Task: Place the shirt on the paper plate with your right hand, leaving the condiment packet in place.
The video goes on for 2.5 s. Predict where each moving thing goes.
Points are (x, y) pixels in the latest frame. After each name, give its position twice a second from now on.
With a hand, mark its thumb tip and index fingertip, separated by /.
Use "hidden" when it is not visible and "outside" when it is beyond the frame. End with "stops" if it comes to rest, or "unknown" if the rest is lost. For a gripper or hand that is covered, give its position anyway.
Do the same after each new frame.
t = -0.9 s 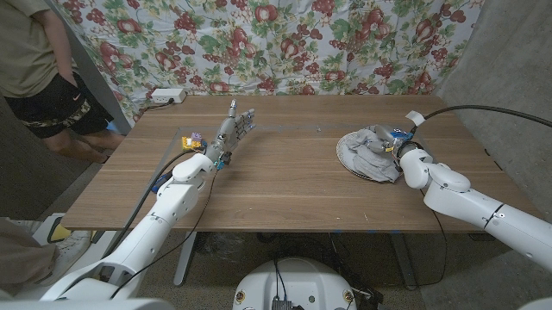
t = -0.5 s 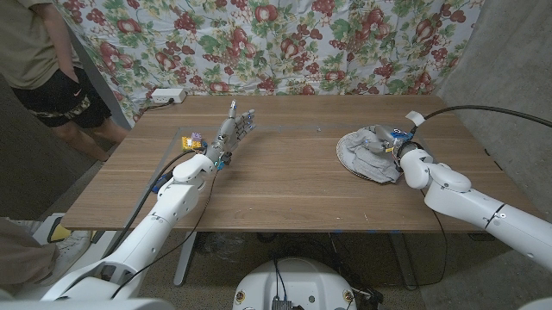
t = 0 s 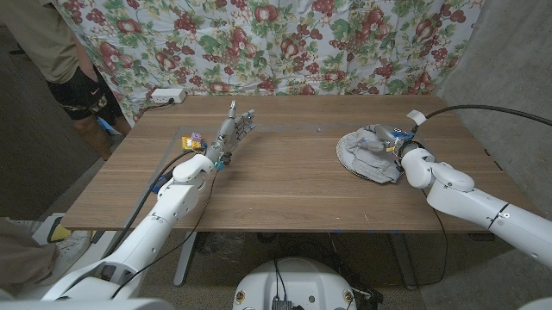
right robot hand: (369, 142)/(367, 131) (363, 139)/(363, 127) (360, 134)/(364, 122) (356, 129)/(365, 117) (353, 123)/(363, 110) (350, 114)/(359, 102)
human hand: (97, 80)/(97, 86) (2, 43)/(4, 52) stops

